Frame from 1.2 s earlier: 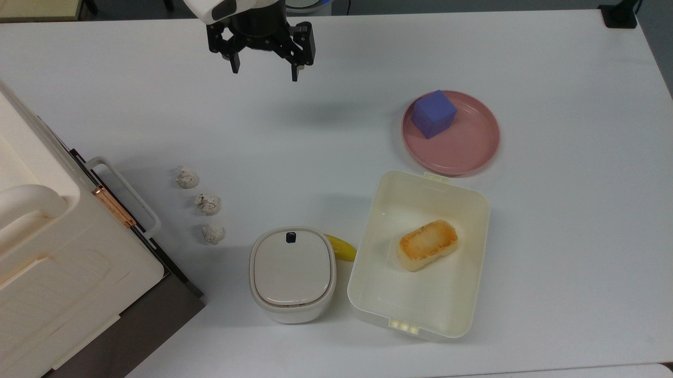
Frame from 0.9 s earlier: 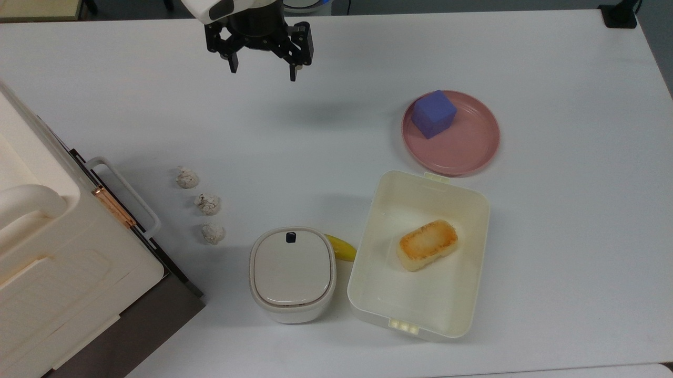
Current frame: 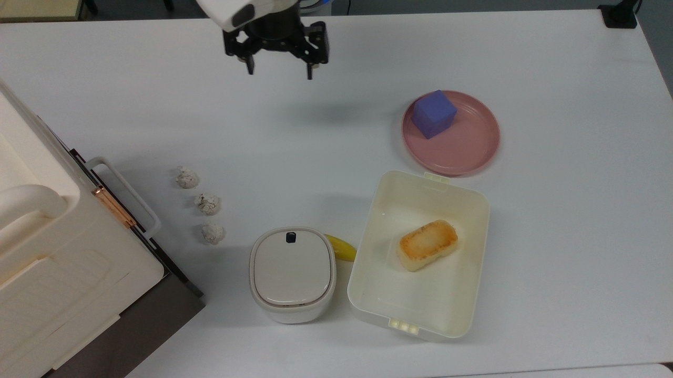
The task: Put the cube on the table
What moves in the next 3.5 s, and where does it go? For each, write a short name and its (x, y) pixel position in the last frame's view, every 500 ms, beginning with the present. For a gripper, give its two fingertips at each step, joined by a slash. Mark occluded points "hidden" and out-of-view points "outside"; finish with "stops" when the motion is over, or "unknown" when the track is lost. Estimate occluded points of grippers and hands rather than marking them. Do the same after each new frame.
purple cube: (433, 113) (433, 113) (433, 113) (433, 113) (431, 112) (378, 122) (284, 144) (262, 145)
gripper: (256, 72)/(310, 76) (325, 79)/(374, 71) (373, 82)/(415, 66) (416, 106)/(452, 89) (419, 124)/(448, 113) (372, 118)/(399, 111) (264, 149)/(299, 146) (221, 125)/(273, 128)

